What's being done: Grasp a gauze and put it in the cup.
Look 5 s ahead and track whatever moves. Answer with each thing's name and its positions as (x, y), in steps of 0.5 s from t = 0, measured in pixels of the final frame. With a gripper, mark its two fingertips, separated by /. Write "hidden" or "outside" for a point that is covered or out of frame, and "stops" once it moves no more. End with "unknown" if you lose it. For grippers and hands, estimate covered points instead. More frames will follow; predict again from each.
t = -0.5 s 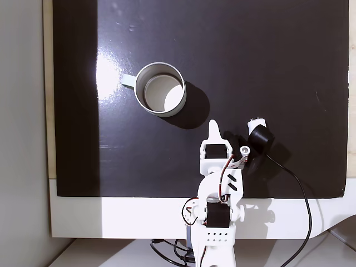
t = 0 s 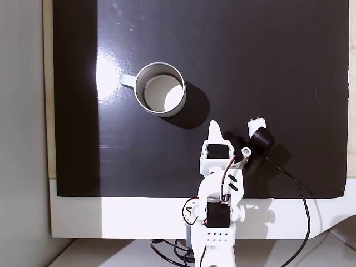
white gauze roll: (258, 133) (258, 133) (258, 133) (258, 133) (258, 133) (258, 133) (258, 133) (258, 133) (263, 135) (269, 130) hidden
gripper: (216, 122)/(216, 122) (216, 131)/(216, 131) (243, 137)/(242, 134) (288, 134)/(272, 112) (287, 140)/(258, 129) (270, 139)/(243, 131) (269, 136)/(246, 128) (267, 135)/(247, 126) (264, 136)/(260, 135) (273, 129)/(269, 127) (270, 107)/(266, 104)

